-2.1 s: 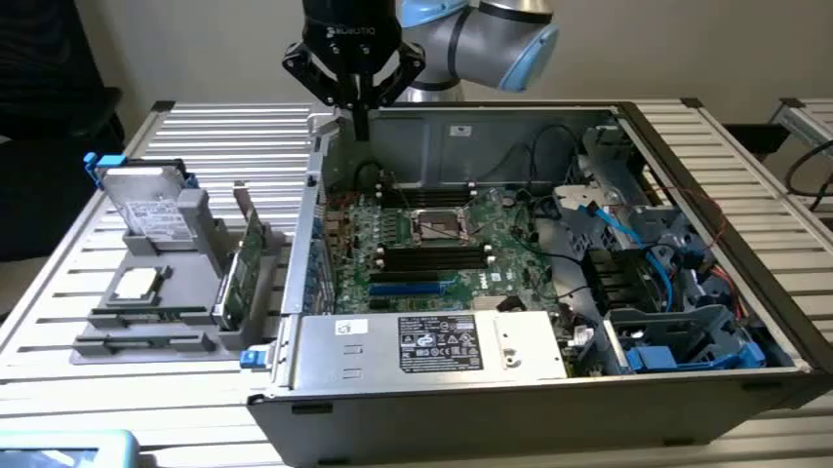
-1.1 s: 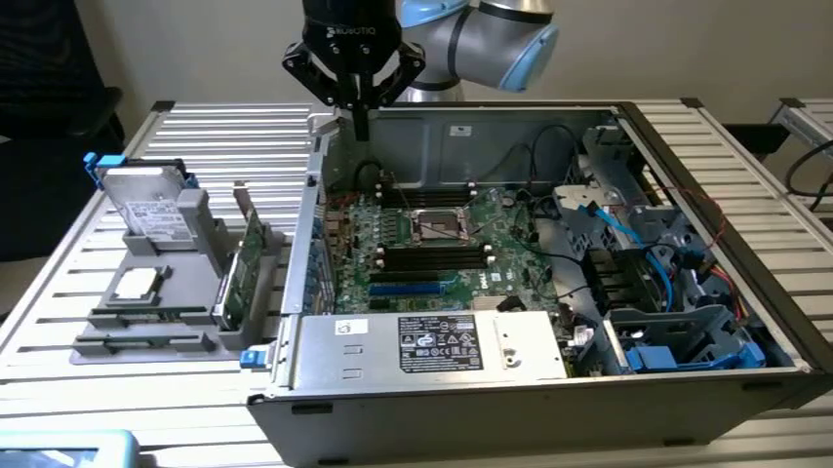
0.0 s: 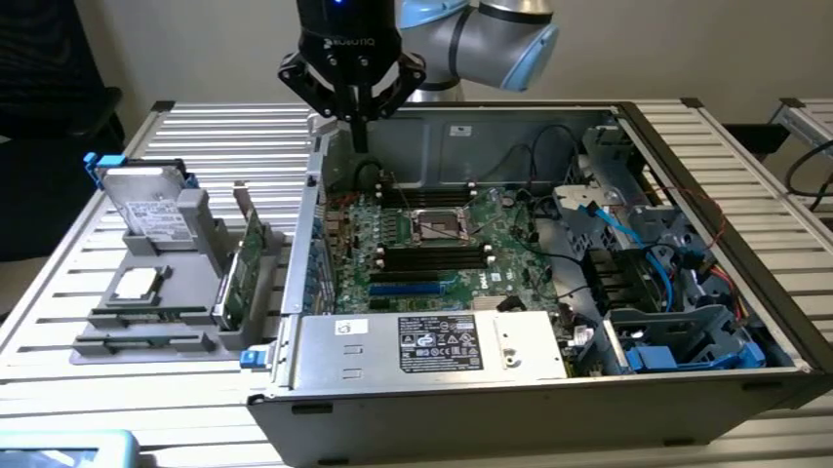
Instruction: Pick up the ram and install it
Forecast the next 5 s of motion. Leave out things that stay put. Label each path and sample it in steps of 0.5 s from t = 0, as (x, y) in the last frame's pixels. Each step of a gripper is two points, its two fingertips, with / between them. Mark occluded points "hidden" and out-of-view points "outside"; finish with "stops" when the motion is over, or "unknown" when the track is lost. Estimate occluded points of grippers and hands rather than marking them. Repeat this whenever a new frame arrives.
gripper: (361, 148)/(361, 148) (351, 152)/(350, 152) (333, 155)/(332, 155) (310, 159)/(309, 159) (286, 165)/(286, 165) (265, 171)/(264, 171) (247, 179)/(246, 179) (233, 189)/(233, 189) (218, 199)/(217, 199) (202, 208)/(201, 208) (186, 217)/(186, 217)

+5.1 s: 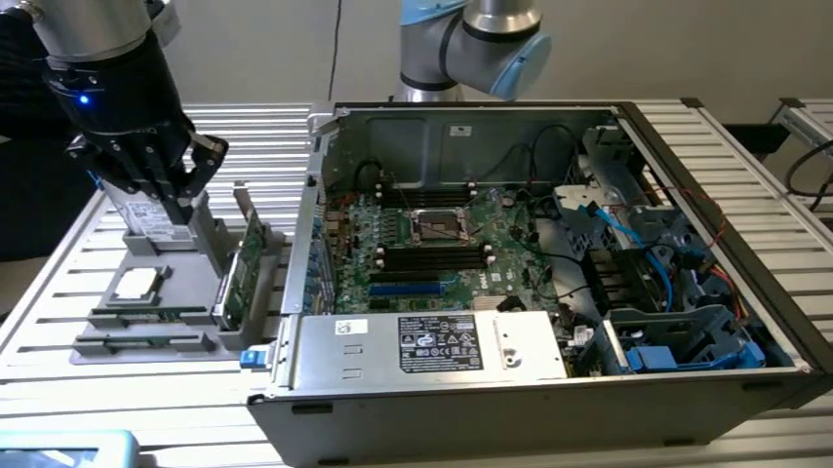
gripper: (183, 219)/(182, 219) (165, 227)/(164, 227) (143, 233)/(142, 233) (122, 239)/(121, 239) (110, 246)/(110, 246) stops

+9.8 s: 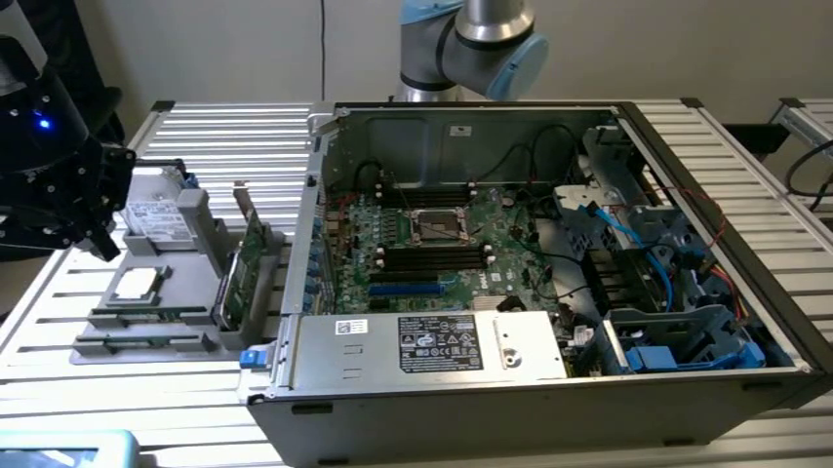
gripper: (106, 256)/(106, 256) (108, 256)/(107, 257) (111, 257)/(110, 257) (114, 255)/(114, 256) (117, 253)/(116, 253) (117, 252)/(117, 252) (117, 252)/(117, 252) (121, 246)/(113, 260) (125, 247)/(113, 269) (123, 258)/(112, 279) (125, 267)/(114, 289)

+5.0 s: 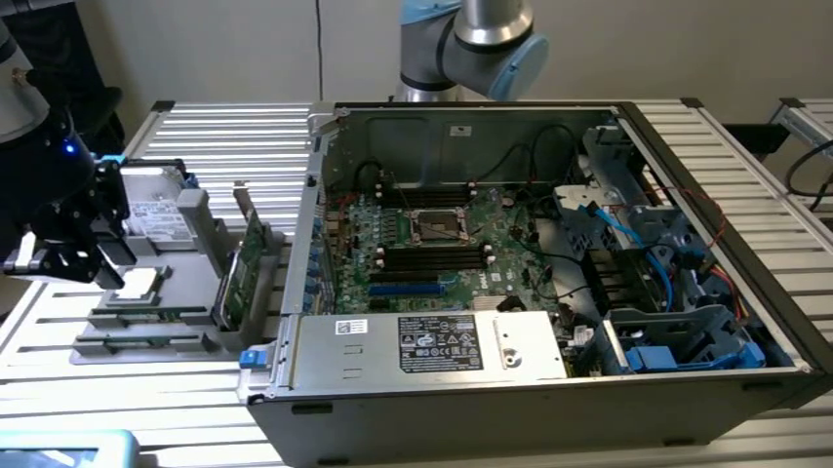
gripper: (125, 267)/(114, 289) (129, 273)/(119, 294) (133, 278)/(123, 300) (135, 287)/(125, 308) (137, 295)/(127, 317) (140, 301)/(130, 323) (142, 310)/(132, 332) (145, 315)/(136, 338) (149, 321)/(140, 342) (152, 325)/(143, 347) (155, 329)/(147, 351)

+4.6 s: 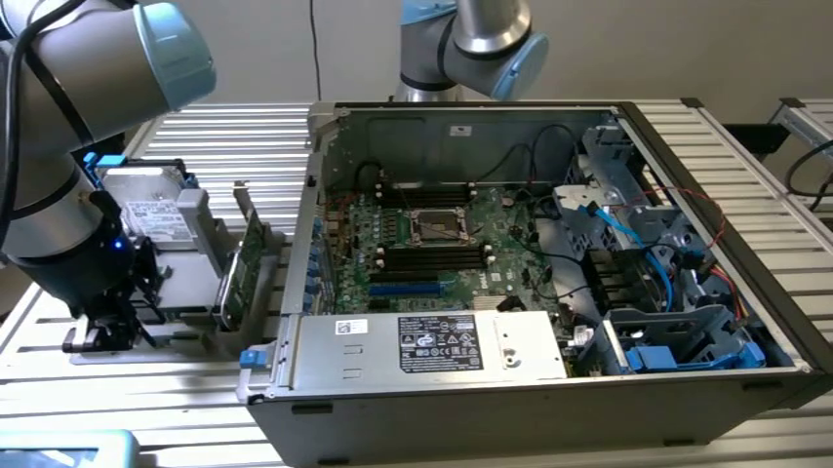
green RAM stick: (142, 343) (142, 343) (142, 343) (142, 343) (138, 338) (131, 330) (121, 318) (117, 305) (115, 292) (113, 279) (117, 266)
gripper: (153, 326)/(144, 348) (156, 330)/(147, 352) (157, 332)/(148, 354) (156, 335)/(149, 352) (152, 339)/(151, 342) (143, 329)/(142, 331) (134, 318)/(133, 320) (125, 306)/(123, 308) (121, 292)/(120, 295) (124, 278)/(123, 281) (132, 265)/(131, 267)

